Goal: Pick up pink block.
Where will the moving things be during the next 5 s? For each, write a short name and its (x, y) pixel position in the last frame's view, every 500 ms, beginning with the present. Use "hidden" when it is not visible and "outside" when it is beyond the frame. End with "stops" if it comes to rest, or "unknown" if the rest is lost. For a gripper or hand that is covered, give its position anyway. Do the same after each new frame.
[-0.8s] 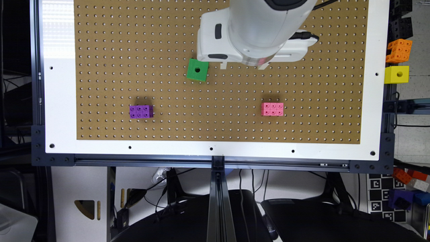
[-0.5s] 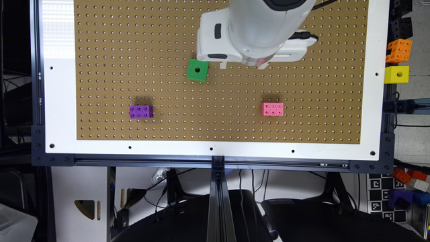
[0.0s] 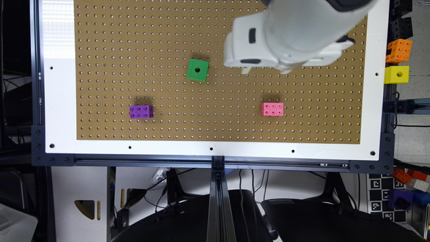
gripper: (265, 70) (279, 92) (284, 96) (284, 98) (280, 103) (275, 115) stops

